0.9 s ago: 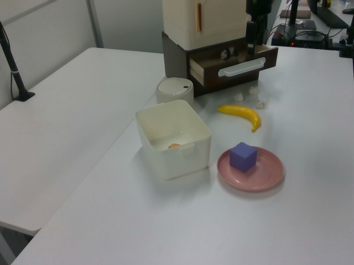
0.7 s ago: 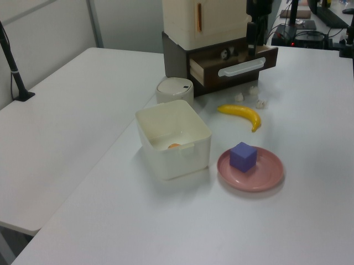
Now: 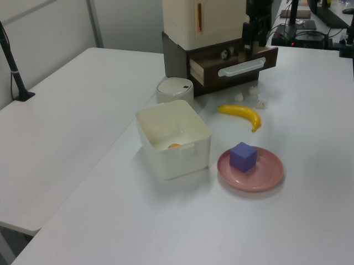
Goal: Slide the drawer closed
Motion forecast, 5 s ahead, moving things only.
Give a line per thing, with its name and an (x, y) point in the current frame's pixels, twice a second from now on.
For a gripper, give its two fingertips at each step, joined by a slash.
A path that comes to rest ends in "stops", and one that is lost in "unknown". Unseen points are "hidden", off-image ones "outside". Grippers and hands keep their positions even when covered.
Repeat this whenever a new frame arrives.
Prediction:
dark wooden drawer with white handle: (233, 61) (233, 61) (233, 61) (228, 57) (222, 53) (218, 50) stops
gripper: (261, 47)/(249, 55) (260, 54)/(242, 59) (250, 62)/(250, 62) (247, 75)/(246, 75) (239, 63)/(239, 63) (235, 61)/(235, 61) (238, 75)/(237, 76) (245, 69)/(241, 75) (247, 64)/(241, 75) (251, 51)/(242, 61) (261, 44)/(251, 53)

